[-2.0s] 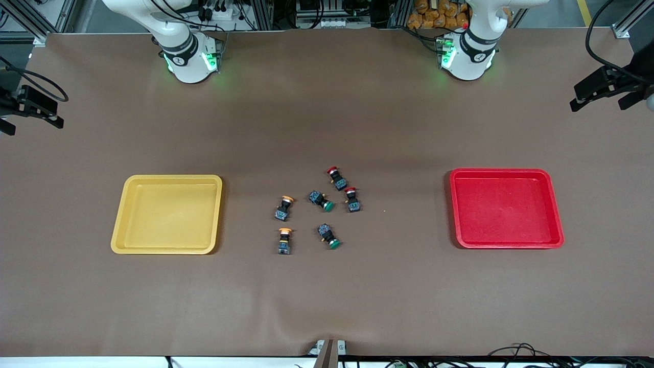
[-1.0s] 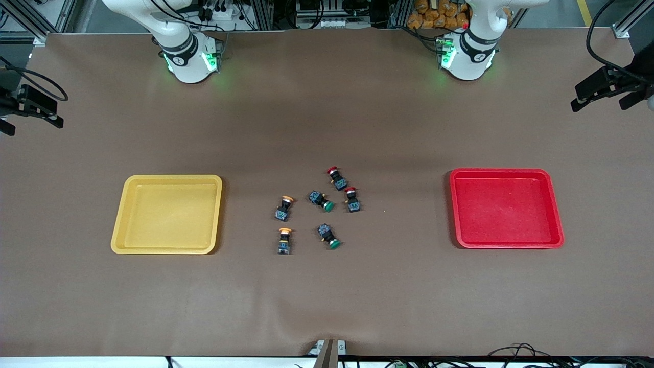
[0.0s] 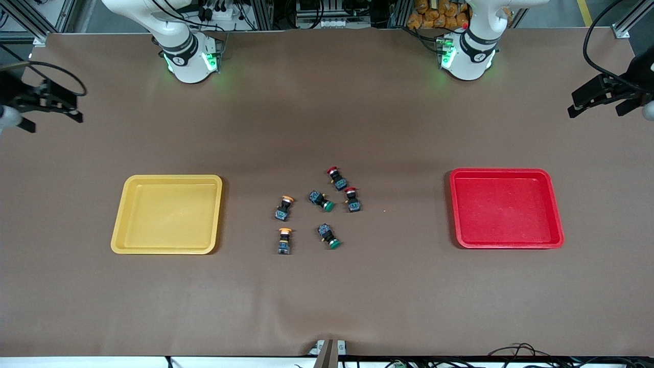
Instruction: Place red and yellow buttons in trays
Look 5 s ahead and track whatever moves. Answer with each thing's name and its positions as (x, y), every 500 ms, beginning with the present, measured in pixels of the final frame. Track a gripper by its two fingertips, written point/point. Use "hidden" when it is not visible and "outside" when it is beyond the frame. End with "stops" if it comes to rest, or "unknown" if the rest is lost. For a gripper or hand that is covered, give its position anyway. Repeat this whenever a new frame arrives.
yellow push button: (284, 208) (284, 208) (284, 208) (284, 208) (283, 209) (282, 210) (260, 207) (177, 189) (117, 211) (131, 229) (140, 227)
robot's left gripper: (571, 116)/(615, 113) (577, 116)/(625, 112) (572, 118)/(619, 115) (534, 148)/(576, 147) (470, 183)/(506, 179) (418, 199)/(448, 190) (382, 208)/(409, 196) (361, 215)/(385, 204) (346, 210)/(370, 200) (341, 205)/(363, 196) (345, 207)/(355, 202)
robot's right gripper: (39, 129)/(82, 119) (137, 147)/(174, 137) (227, 188)/(259, 181) (263, 205)/(290, 200) (273, 209)/(298, 208) (281, 210)/(292, 210) (268, 205)/(280, 206) (179, 181)/(194, 182) (112, 211)/(126, 210) (128, 232)/(141, 231) (131, 227)/(143, 226)

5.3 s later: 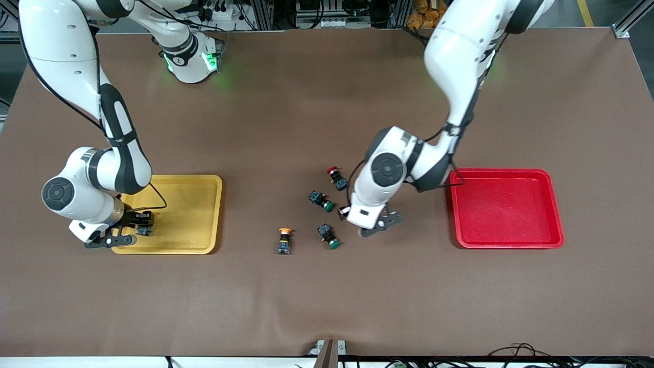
yellow push button: (284, 241) (284, 241) (284, 241) (285, 241) (279, 238) (245, 221) (211, 204) (168, 190) (133, 191) (168, 212) (179, 215)
red push button: hidden hidden (467, 218) (493, 218) (507, 218) (510, 214) (514, 209) (516, 206) (517, 206) hidden hidden
robot's left gripper: (350, 215)/(361, 210) (406, 216)/(419, 212) (461, 219)/(475, 216) (486, 220)/(500, 219) (492, 218)/(504, 217) (490, 210)/(501, 209) (504, 207)/(515, 206) (508, 207)/(522, 206) (503, 212)/(530, 209) (469, 207)/(496, 199) (408, 201)/(433, 186)
robot's right gripper: (134, 225)/(149, 223) (122, 219)/(152, 213) (190, 220)/(223, 219) (258, 244)/(287, 248) (267, 243)/(293, 247) (277, 244)/(287, 246) (251, 234)/(262, 236) (145, 181)/(158, 182) (129, 197)/(141, 197) (166, 216)/(176, 215) (173, 217)/(184, 216)

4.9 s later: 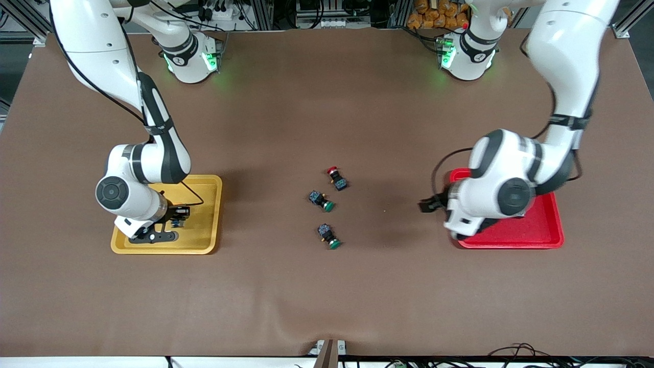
red push button: (337, 179) (337, 179) hidden hidden hidden hidden hidden hidden hidden (495, 206) (488, 206)
robot's left gripper: (425, 203)/(451, 190) (375, 198)/(398, 182) (342, 194)/(362, 177) (334, 193)/(352, 176) (326, 186)/(344, 170) (337, 190)/(347, 183) (373, 204)/(384, 197) (427, 209)/(440, 204) (470, 208)/(484, 205) (490, 207)/(503, 205) (482, 208)/(495, 206)
robot's right gripper: (173, 218)/(182, 217) (158, 212)/(183, 210) (77, 191)/(113, 187) (42, 174)/(81, 169) (48, 163)/(86, 158) (39, 150)/(78, 145) (29, 148)/(69, 143) (28, 145)/(70, 139) (15, 144)/(59, 138) (51, 166)/(91, 160) (44, 164)/(84, 158)

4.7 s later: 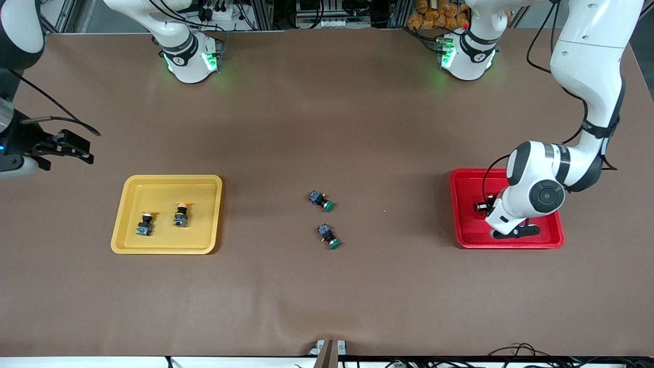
robot's left gripper: (484, 207)/(496, 206) (479, 209)/(500, 206) (490, 213)/(521, 208) (514, 187)/(552, 184) (562, 158)/(606, 153) (577, 125)/(625, 119) (578, 134)/(621, 129) (567, 136)/(609, 130) (573, 128)/(616, 122) stops
robot's right gripper: (52, 167)/(91, 161) (43, 164)/(84, 157) (42, 164)/(83, 157) (42, 164)/(83, 156) (42, 164)/(83, 156) (42, 164)/(83, 156) (39, 157)/(80, 149) (29, 145)/(72, 137) (30, 143)/(73, 135) (27, 127)/(69, 120) (25, 119)/(67, 113)

